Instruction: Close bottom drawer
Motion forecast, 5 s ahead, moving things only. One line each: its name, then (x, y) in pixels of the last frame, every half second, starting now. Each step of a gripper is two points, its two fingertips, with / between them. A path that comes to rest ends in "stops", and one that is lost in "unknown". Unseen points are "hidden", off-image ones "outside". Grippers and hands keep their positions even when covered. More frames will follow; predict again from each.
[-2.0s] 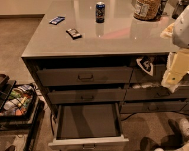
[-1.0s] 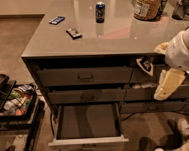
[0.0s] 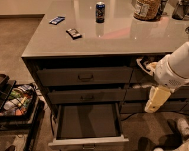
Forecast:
white robot gripper with yellow fingers: (147, 67)/(147, 111) (136, 72)/(136, 113) (122, 78)/(121, 118) (114, 84)/(113, 122) (112, 91)/(110, 128) (111, 98)/(108, 134) (107, 106)/(106, 140) (104, 114)/(102, 147) (102, 121)/(99, 150) (102, 126)/(100, 150) (104, 134)/(102, 150)

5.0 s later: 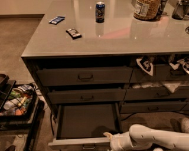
white robot gripper with yellow fingers: (104, 134)/(102, 150) (104, 139)/(102, 150) (102, 143)/(100, 150) (102, 143)/(100, 150) (100, 147)/(99, 150) (99, 150)/(99, 150) (99, 150)/(99, 150) (99, 150)/(99, 150) (100, 148)/(100, 150) (99, 144)/(100, 147) (99, 141)/(99, 143)

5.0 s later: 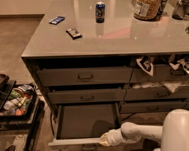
gray drawer with metal handle: (88, 126) (88, 126) (88, 126) (88, 126) (88, 126) (88, 126) (88, 125) (88, 122) (88, 119) stops
white robot gripper with yellow fingers: (99, 141)/(99, 143) (100, 142)/(100, 144) (101, 143)/(102, 145) (102, 145)/(102, 147) (101, 145)/(101, 147) (100, 146)/(100, 148) (99, 145)/(99, 147) (100, 140)/(100, 141) (100, 135)/(101, 137) (100, 135)/(100, 136) (99, 133)/(99, 134)

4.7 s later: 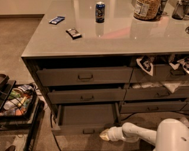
gray drawer with metal handle: (88, 119) (88, 118) (88, 116) (88, 116) (88, 115) (88, 113) (88, 112) (88, 110) (88, 109) stops
white robot gripper with yellow fingers: (100, 134)/(100, 136) (98, 132)/(99, 133) (97, 129)/(97, 130) (97, 127)/(98, 129) (98, 124)/(98, 126) (98, 122)/(98, 124) (98, 120)/(99, 121) (99, 115)/(99, 117) (99, 112)/(99, 113) (99, 110)/(99, 111) (99, 109)/(99, 111)

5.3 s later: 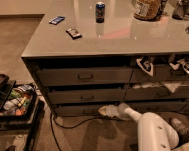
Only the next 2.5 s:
white robot gripper with yellow fingers: (98, 110)/(99, 111) (100, 113)/(100, 115) (101, 119)/(101, 120) (100, 122)/(101, 123) stops

